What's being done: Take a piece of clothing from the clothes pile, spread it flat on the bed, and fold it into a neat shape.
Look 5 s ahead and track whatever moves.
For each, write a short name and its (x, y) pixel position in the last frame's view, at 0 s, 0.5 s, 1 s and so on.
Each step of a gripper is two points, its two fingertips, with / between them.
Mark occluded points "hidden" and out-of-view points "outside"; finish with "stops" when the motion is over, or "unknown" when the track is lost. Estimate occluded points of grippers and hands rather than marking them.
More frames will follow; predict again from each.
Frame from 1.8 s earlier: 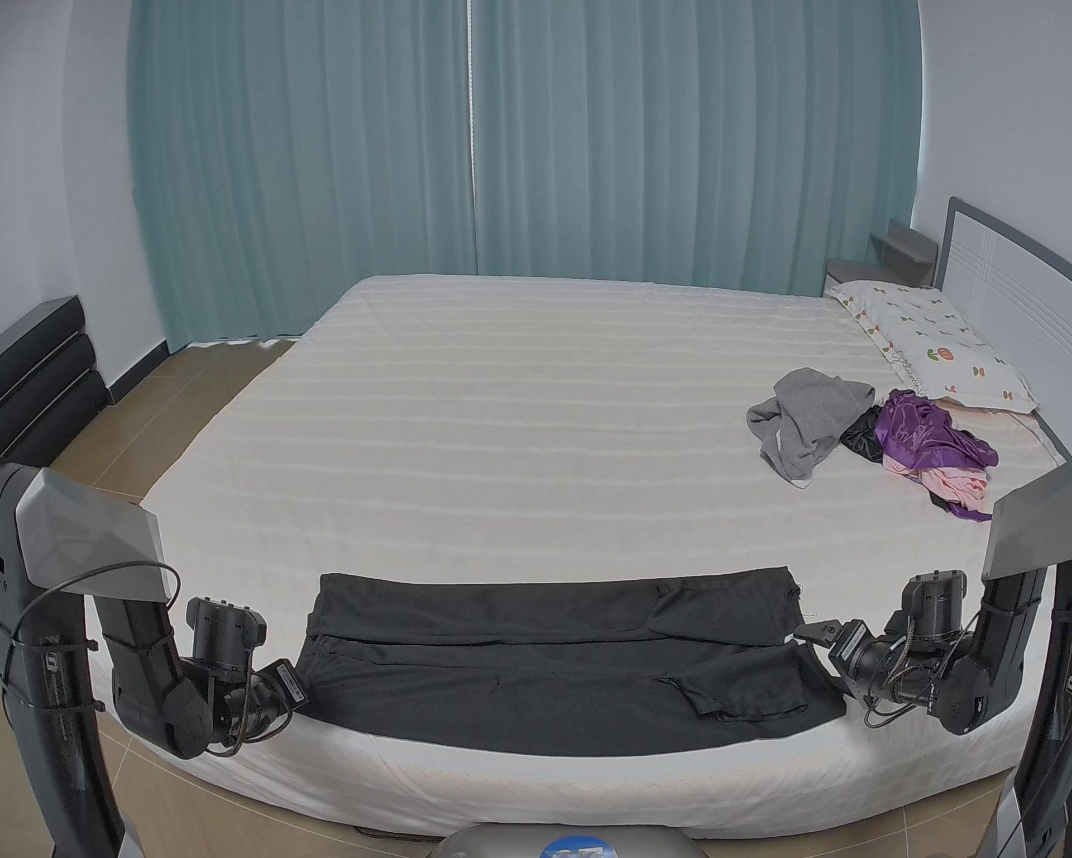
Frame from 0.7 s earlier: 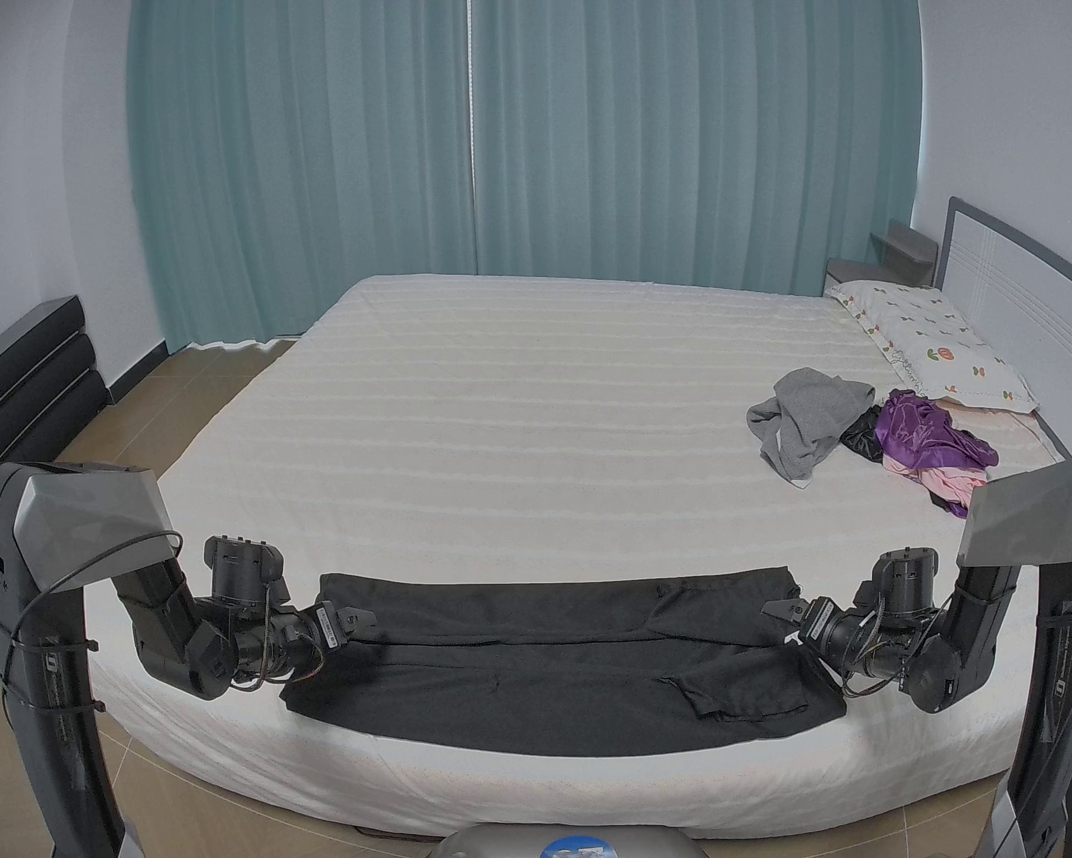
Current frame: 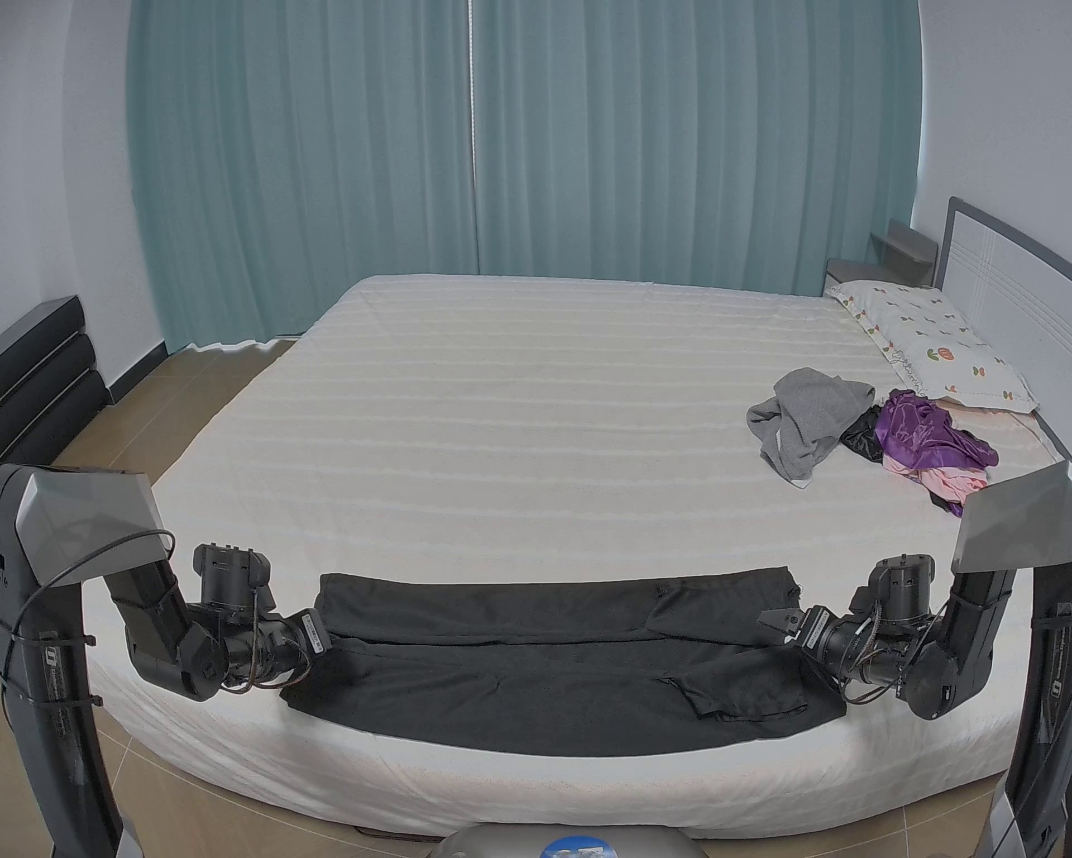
robot's left gripper: (324, 642)/(328, 640) (317, 637)/(320, 635) (319, 639)/(322, 637) (319, 642)/(322, 641) (309, 631)/(312, 630) (317, 624)/(320, 622) (320, 630)/(324, 629) (290, 645)/(346, 614) (281, 611)/(329, 567) (282, 610)/(334, 575) (297, 628)/(355, 607)
robot's right gripper: (763, 618)/(806, 651) (755, 630)/(799, 654) (752, 636)/(793, 654) (783, 636)/(786, 637) (800, 620)/(802, 622) (787, 608)/(789, 609) (779, 615)/(783, 618) (767, 598)/(806, 623) (786, 586)/(819, 622) (787, 590)/(819, 627) (799, 592)/(829, 631)

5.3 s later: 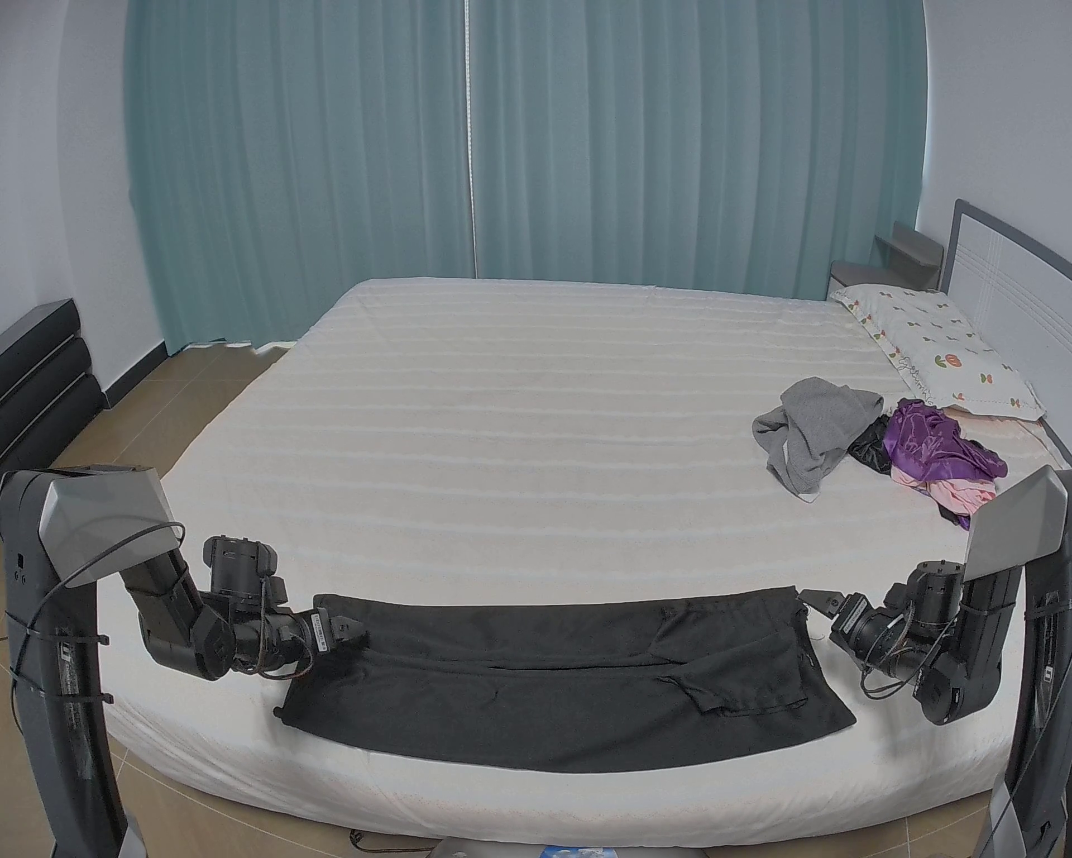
black trousers: (565, 682) (565, 682) (563, 683) (560, 684) (559, 680) (561, 674) (564, 673) (561, 670) (524, 672) (494, 672) (447, 669)
robot's left gripper: (302, 644)/(362, 631) (330, 646)/(344, 643) (327, 635)/(332, 634) (311, 623)/(316, 621) (311, 625)/(316, 623) (312, 621)/(317, 620) (314, 623)/(319, 622) (319, 624)/(324, 622) (326, 618)/(331, 616) (364, 610)/(370, 607) (419, 601)/(425, 599)

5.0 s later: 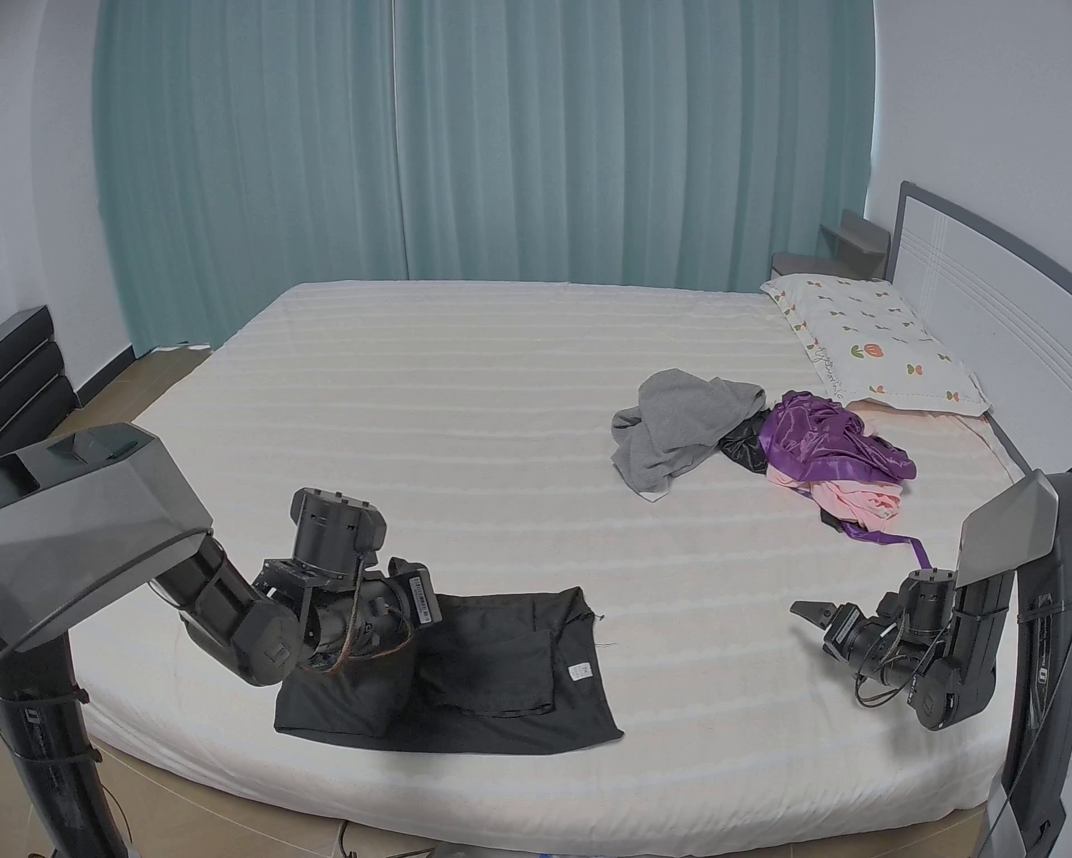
black trousers: (447, 669) (439, 669) (430, 670) (438, 666) (456, 658) (468, 656) (524, 655) (603, 655) (645, 664) stops
robot's left gripper: (419, 601)/(425, 599) (461, 598)/(469, 597) (423, 628)/(502, 612) (377, 674)/(445, 639) (355, 666)/(415, 624) (341, 664)/(398, 620) (334, 654)/(385, 606) (336, 663)/(385, 616) stops
robot's right gripper: (796, 607)/(827, 646) (790, 612)/(822, 649) (790, 614)/(822, 651) (790, 615)/(823, 651) (789, 615)/(822, 651) (784, 612)/(818, 647) (721, 618)/(767, 645) (640, 621)/(704, 633) (659, 618)/(731, 620) (724, 633)/(796, 627) (673, 589)/(745, 592)

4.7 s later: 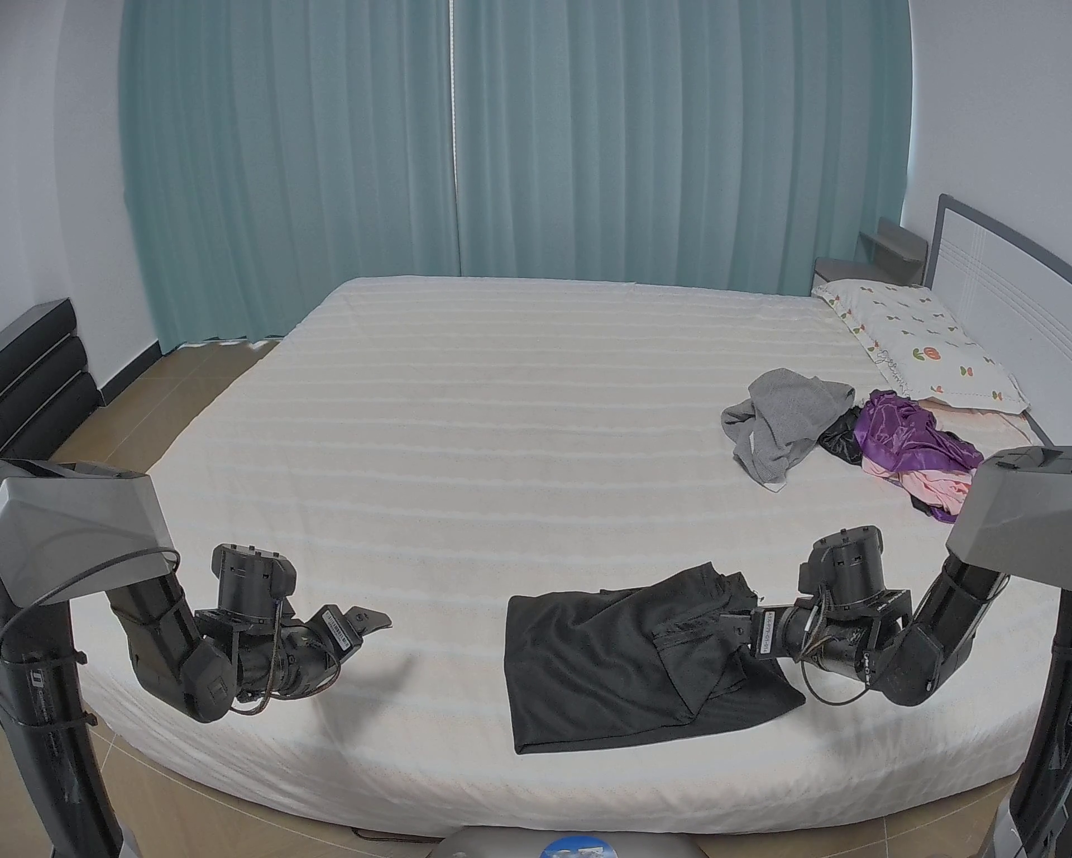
robot's right gripper: (725, 621)/(796, 617) (647, 600)/(718, 601) (674, 633)/(685, 632) (737, 650)/(741, 650) (789, 680)/(828, 671) (746, 670)/(806, 667) (744, 670)/(793, 669) (791, 684)/(795, 683) (783, 703)/(825, 691) (743, 599)/(794, 617) (684, 553)/(731, 580)

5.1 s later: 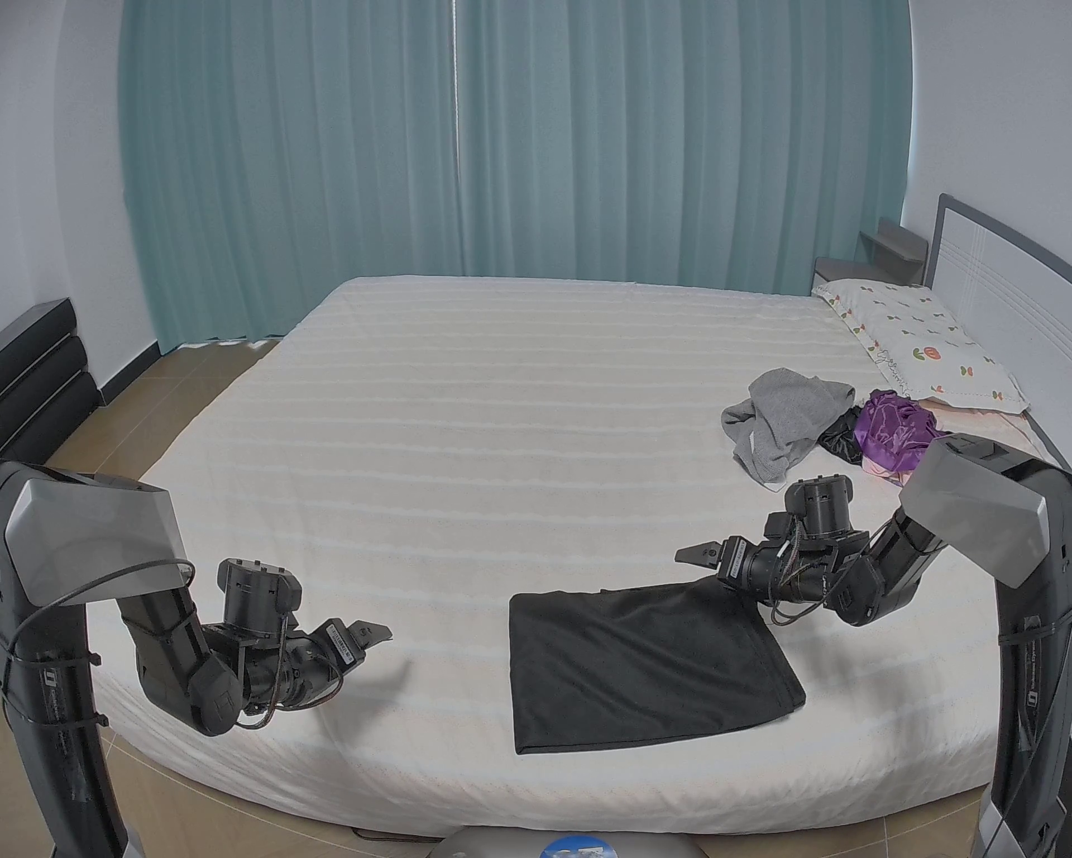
robot's right gripper: (682, 556)/(729, 583) (685, 555)/(732, 581) (700, 567)/(716, 575) (730, 565)/(732, 566) (748, 562)/(751, 563) (754, 563)/(756, 564) (734, 554)/(781, 584) (759, 617)/(807, 641) (768, 662)/(817, 677) (761, 679)/(800, 686) (799, 694)/(802, 694)

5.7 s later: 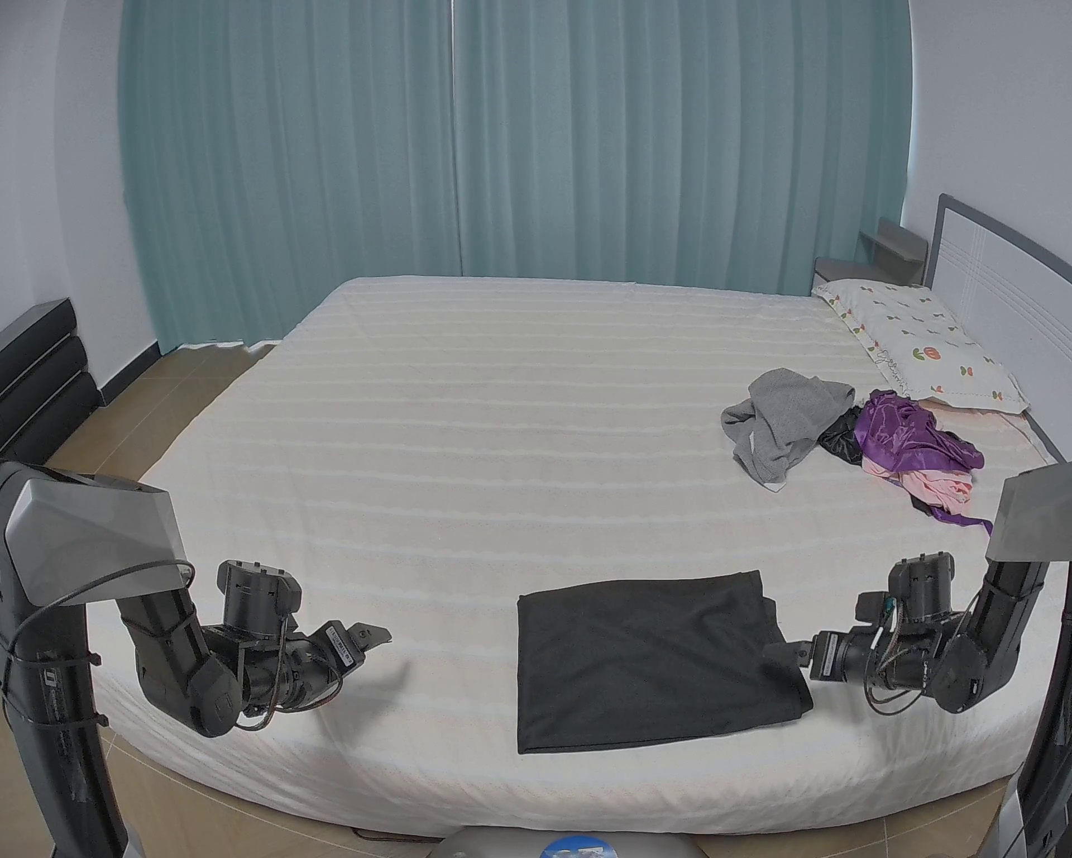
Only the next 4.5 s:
black trousers: (657, 662) (657, 662) (657, 662) (657, 660) (658, 660) (658, 660) (651, 661) (613, 662) (575, 664) (553, 665)
robot's right gripper: (767, 650)/(820, 657) (736, 555)/(784, 578) (728, 569)/(763, 585) (753, 569)/(756, 571) (756, 570)/(758, 571) (734, 562)/(776, 589) (743, 543)/(777, 587) (747, 529)/(777, 576) stops

